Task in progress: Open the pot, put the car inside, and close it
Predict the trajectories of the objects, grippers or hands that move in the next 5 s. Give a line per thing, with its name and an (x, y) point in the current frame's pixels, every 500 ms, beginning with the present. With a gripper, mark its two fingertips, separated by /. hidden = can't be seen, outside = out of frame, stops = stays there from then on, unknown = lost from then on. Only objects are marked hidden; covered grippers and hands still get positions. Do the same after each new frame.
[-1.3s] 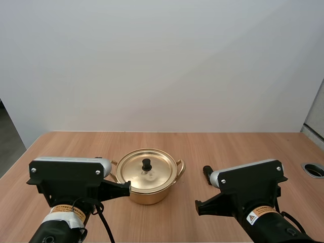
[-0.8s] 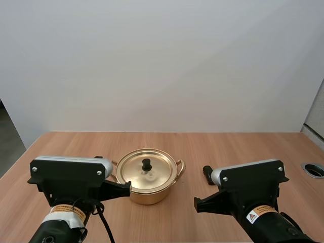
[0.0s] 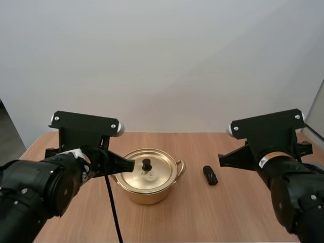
gold pot lid with black knob: (147, 171) (147, 171) (147, 171) (147, 166) (146, 143) (146, 120) (145, 98) (142, 75) (140, 52) (141, 68) (144, 119)
black toy car: (210, 175) (210, 175) (210, 175) (210, 175) (210, 175) (210, 175) (202, 175) (180, 176) (159, 176) (150, 176) (149, 176)
robot's left gripper: (106, 153)/(106, 153) (124, 149)/(124, 149) (139, 152)/(153, 161) (142, 155)/(155, 164) (145, 158)/(152, 163) (146, 127)/(154, 132) (141, 73)/(151, 78) (129, 34)/(141, 39) (131, 24)/(143, 29) (136, 47)/(147, 51) (141, 105)/(150, 110)
robot's right gripper: (252, 142)/(252, 142) (230, 152)/(230, 152) (213, 150)/(233, 147) (211, 150)/(230, 147) (210, 166)/(227, 163) (205, 176)/(222, 173) (207, 176)/(217, 174) (188, 139)/(198, 137) (144, 164)/(152, 160) (158, 157)/(162, 156) (212, 131)/(212, 131)

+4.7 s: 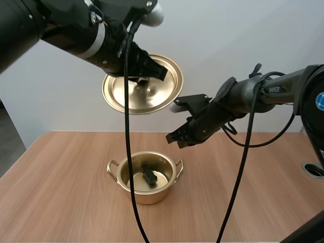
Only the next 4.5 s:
gold pot lid with black knob: (143, 84) (144, 142) (145, 161) (146, 170) stops
robot's left gripper: (139, 70)/(149, 75) (143, 130)/(152, 134) (144, 157)/(152, 161) (144, 150)/(151, 153) (126, 84)/(126, 84) (90, 67)/(90, 67) (86, 126)/(87, 126) (110, 172)/(110, 172) (107, 173)/(107, 173) (107, 173)/(107, 173)
robot's right gripper: (180, 145)/(180, 145) (221, 122)/(221, 122) (221, 120)/(221, 120) (220, 119)/(220, 119) (200, 98)/(200, 98) (204, 102)/(204, 102) (209, 115)/(209, 115) (217, 133)/(217, 133) (223, 160)/(223, 160) (219, 161)/(219, 161)

